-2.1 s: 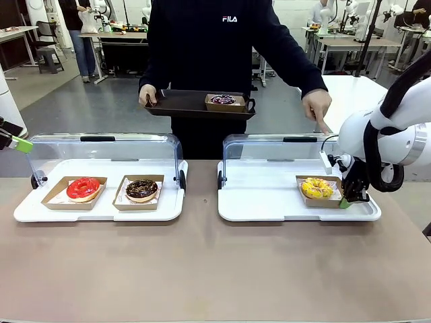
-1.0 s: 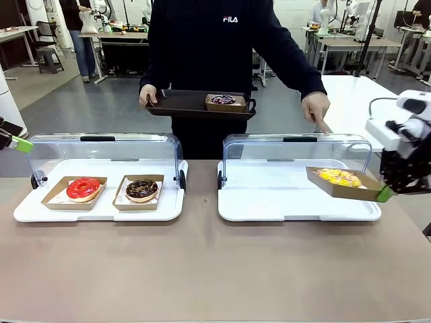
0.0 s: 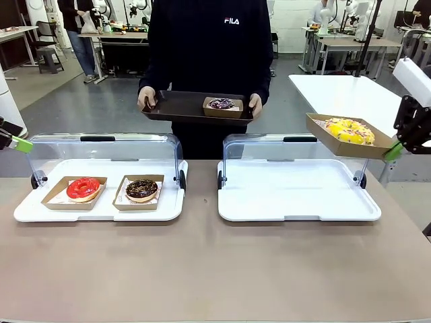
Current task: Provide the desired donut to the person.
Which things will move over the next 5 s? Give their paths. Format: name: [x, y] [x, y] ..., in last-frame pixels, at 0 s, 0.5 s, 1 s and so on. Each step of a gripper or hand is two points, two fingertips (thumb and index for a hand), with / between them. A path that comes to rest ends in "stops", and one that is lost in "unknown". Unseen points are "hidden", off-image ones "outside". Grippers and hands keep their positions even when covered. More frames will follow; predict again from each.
yellow donut in a cardboard box: [350, 136] [352, 137] [352, 137] [352, 137] [352, 137] [352, 137] [352, 137] [304, 113] [226, 93] [178, 98] [172, 100]
dark brown serving tray: [197, 108] [194, 108] [195, 108] [197, 114] [198, 120] [200, 124] stops
white-drizzled dark donut in a cardboard box: [223, 107] [220, 106] [221, 106] [225, 112] [229, 118] [232, 122] stops
hand on the left: [153, 105]/[145, 110] [151, 104]/[143, 110] [146, 97]/[141, 110] [142, 102]/[140, 116] [137, 108]/[140, 122] [133, 112]/[139, 127] stops
hand on the right: [251, 106]/[252, 118] [247, 107]/[249, 118] [249, 104]/[251, 115] [256, 109]/[259, 122] [263, 114]/[266, 128] [268, 118]/[272, 133] stops
robot's right gripper: [387, 157]/[387, 157] [389, 158]/[389, 159] [389, 158]/[389, 159] [389, 158]/[389, 159] [389, 158]/[389, 159] [389, 158]/[389, 159] [389, 158]/[389, 159] [354, 131]/[354, 132] [236, 102]/[236, 103] [200, 114]/[200, 114] [187, 115]/[187, 115]

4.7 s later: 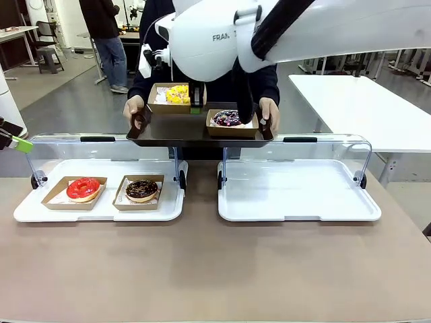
yellow donut in a cardboard box: [176, 98] [170, 102] [169, 107] [170, 114] [172, 117] [171, 118] [171, 118] [172, 116] [176, 111] [195, 103] [245, 100]
dark brown serving tray: [200, 124] [200, 124] [200, 124] [200, 124] [200, 124] [200, 124] [200, 124] [201, 122] [203, 117] [219, 108] [261, 101]
white-drizzled dark donut in a cardboard box: [232, 122] [232, 122] [232, 122] [232, 122] [232, 122] [232, 122] [232, 122] [232, 120] [233, 114] [246, 102] [280, 94]
hand on the left: [134, 112]/[139, 127] [134, 112]/[139, 127] [134, 112]/[139, 127] [134, 112]/[139, 127] [134, 112]/[139, 127] [134, 112]/[139, 127] [134, 111]/[139, 127] [136, 109]/[140, 125] [142, 104]/[144, 121] [163, 100]/[166, 117] [227, 101]/[230, 114]
hand on the right: [266, 118]/[272, 132] [266, 118]/[272, 132] [266, 118]/[272, 132] [266, 118]/[272, 132] [266, 118]/[272, 132] [266, 118]/[272, 132] [266, 117]/[272, 132] [267, 114]/[272, 129] [267, 109]/[271, 122] [271, 95]/[277, 107] [287, 82]/[295, 89]
robot's right gripper: [194, 111]/[194, 112] [186, 116]/[186, 116] [186, 118]/[186, 118] [185, 121]/[184, 128] [191, 112]/[189, 130] [192, 109]/[190, 129] [194, 108]/[192, 129] [193, 106]/[191, 128] [193, 106]/[191, 128] [208, 91]/[205, 113] [278, 96]/[274, 117]

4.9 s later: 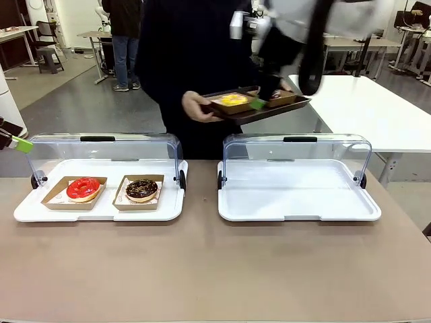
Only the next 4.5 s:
yellow donut in a cardboard box: [232, 102] [295, 92] [329, 102] [359, 118] [370, 124] stops
dark brown serving tray: [251, 104] [302, 90] [327, 100] [356, 117] [365, 122] stops
white-drizzled dark donut in a cardboard box: [273, 97] [307, 81] [327, 91] hidden hidden hidden hidden [360, 114] stops
hand on the left: [209, 102]/[213, 115] [295, 97]/[297, 108] [343, 110]/[341, 119] [372, 126]/[373, 133] [387, 129]/[384, 137] outside outside outside outside outside
hand on the right: [282, 84]/[291, 93] [308, 71]/[311, 75] [317, 82]/[320, 85] outside outside outside outside outside outside outside
robot's right gripper: [264, 89]/[260, 110] [316, 117]/[311, 140] [342, 107]/[336, 127] [346, 109]/[340, 126] [347, 111]/[341, 126] [350, 112]/[342, 126] stops

